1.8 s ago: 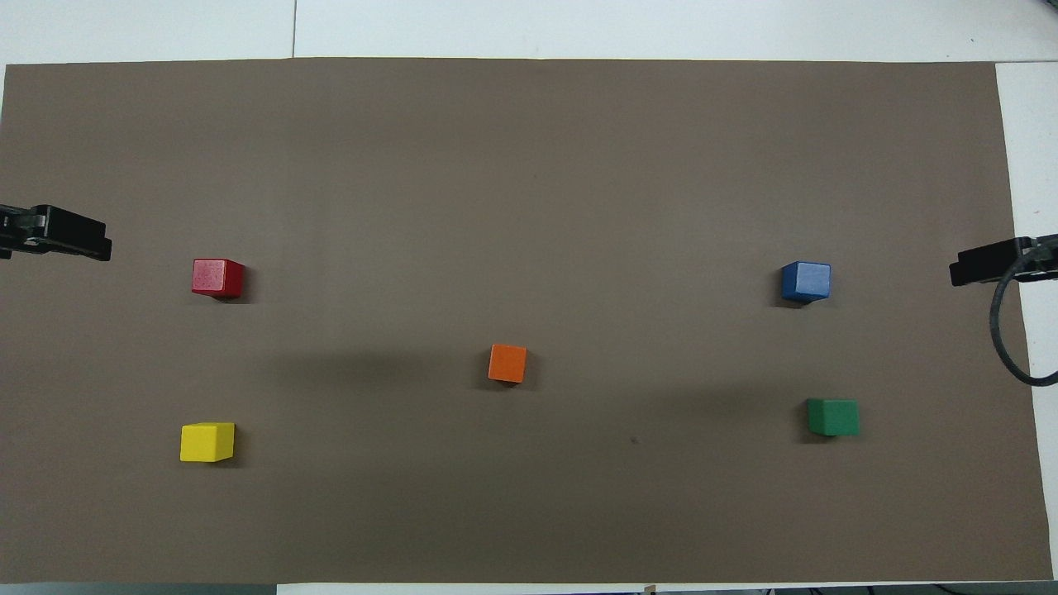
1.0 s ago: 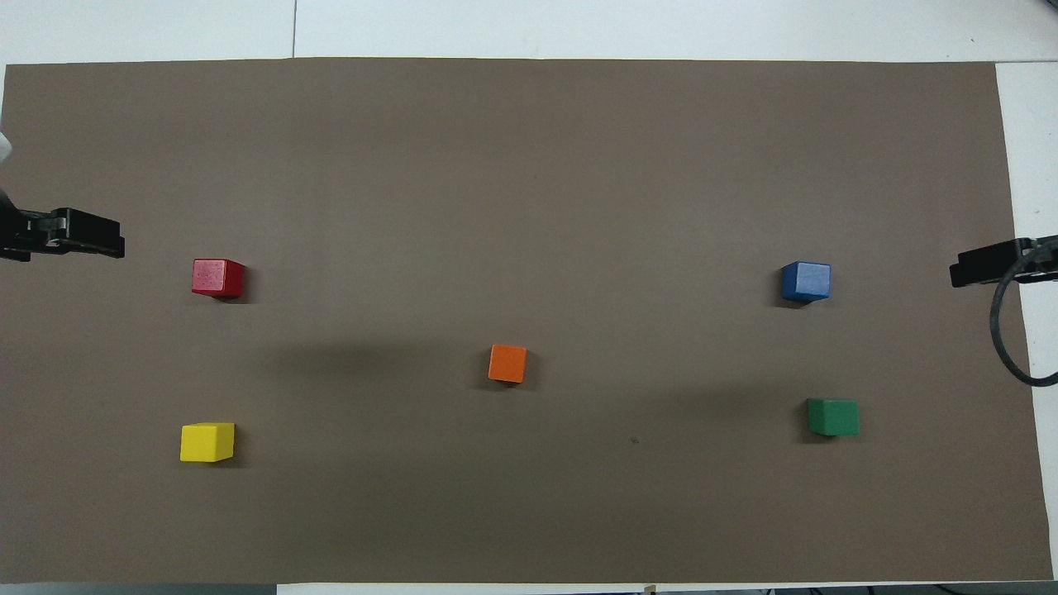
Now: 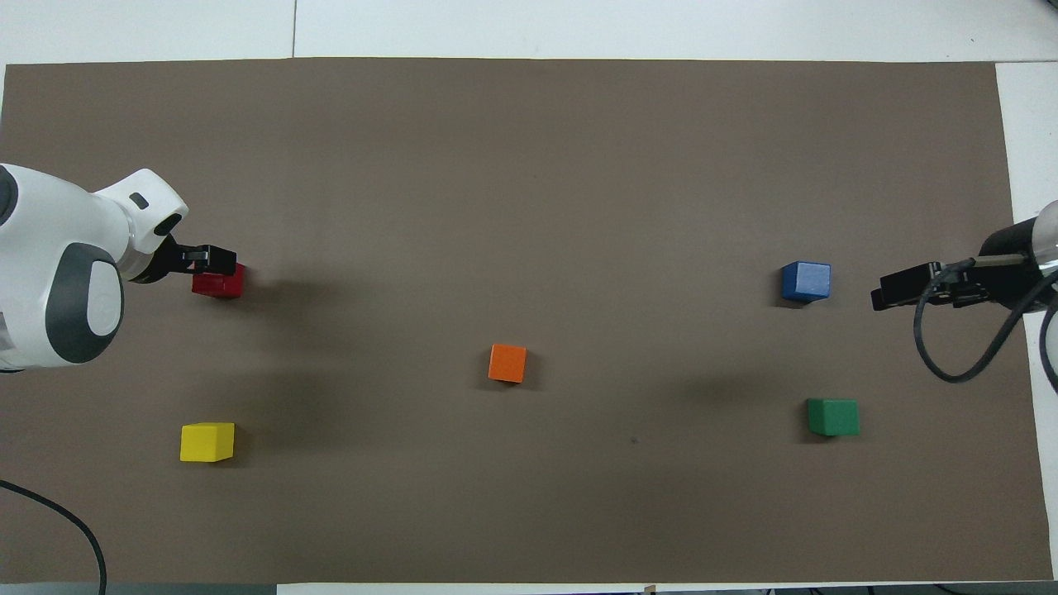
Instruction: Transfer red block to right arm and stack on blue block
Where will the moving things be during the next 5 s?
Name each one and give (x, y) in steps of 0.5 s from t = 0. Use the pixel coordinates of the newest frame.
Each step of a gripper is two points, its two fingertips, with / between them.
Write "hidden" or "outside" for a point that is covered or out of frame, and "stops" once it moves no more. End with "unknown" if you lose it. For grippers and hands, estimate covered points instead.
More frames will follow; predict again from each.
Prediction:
red block: (218, 278) (218, 278) (229, 282) (287, 294) (397, 296) (480, 289) (513, 297) (521, 310) (528, 322) (528, 318) (526, 307)
robot's left gripper: (231, 268)/(170, 268) (233, 276)/(196, 277) (216, 256)/(183, 273) (296, 272)/(271, 312) (425, 275)/(416, 326) (494, 259)/(498, 310) (524, 269)/(530, 319) (529, 282)/(536, 332) (535, 295)/(542, 345) (529, 286)/(539, 350) (391, 235)/(409, 322)
robot's right gripper: (906, 303)/(841, 304) (800, 301)/(766, 295) (732, 290)/(723, 282) (645, 292)/(658, 286) (555, 293)/(589, 280) (523, 334)/(572, 318) (517, 336)/(574, 317) (502, 327)/(561, 309) (501, 315)/(535, 304) (501, 310)/(534, 299) (501, 299)/(534, 289)

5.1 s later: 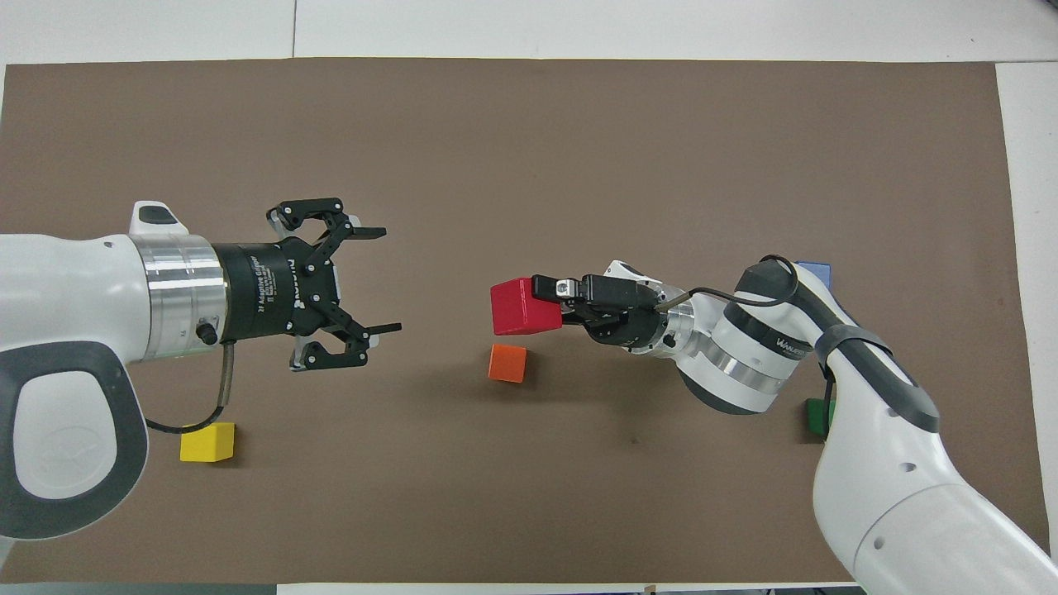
red block: (526, 306) (536, 296) (602, 302) (711, 324) (807, 324) (843, 299) (836, 281) (827, 278) stops
robot's left gripper: (376, 231)/(392, 319) (238, 229)/(231, 310) (196, 255)/(148, 314) (115, 263)/(21, 284) (129, 286)/(33, 297) (130, 277)/(37, 288) (133, 266)/(40, 277) (128, 250)/(36, 261) stops
robot's right gripper: (500, 296)/(531, 285) (526, 286)/(540, 275) (610, 306)/(608, 300) (713, 318)/(690, 321) (814, 307)/(774, 312) (861, 286)/(817, 286) (855, 268)/(814, 267) (840, 263)/(803, 262) stops

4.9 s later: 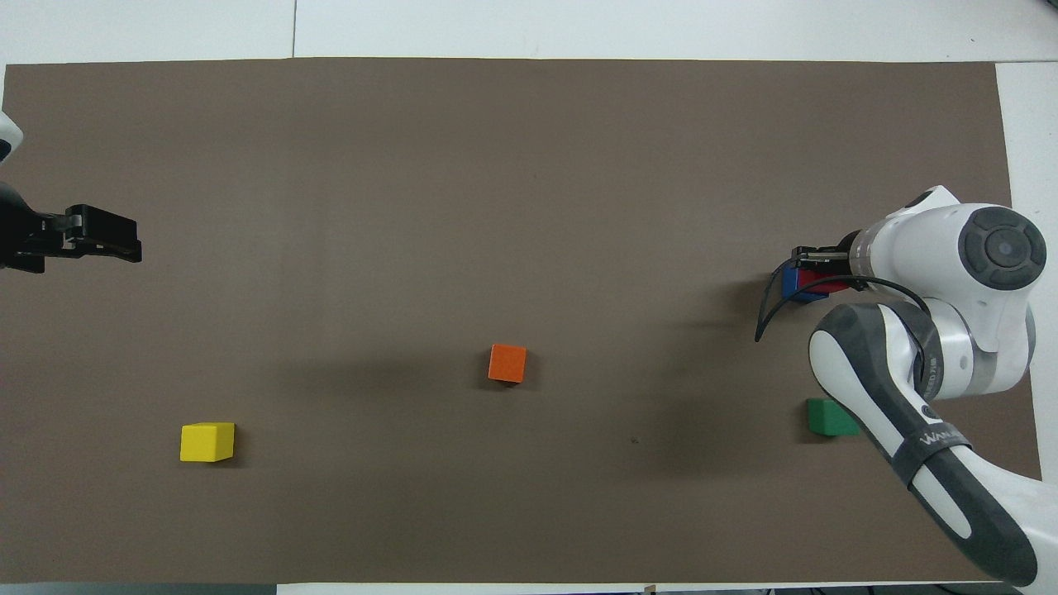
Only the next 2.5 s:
robot's right gripper: (839, 263)/(801, 260) (866, 266)/(802, 261) (922, 253)/(846, 254) (1011, 280)/(922, 288) (1034, 262)/(946, 266) (1048, 251)/(957, 256)

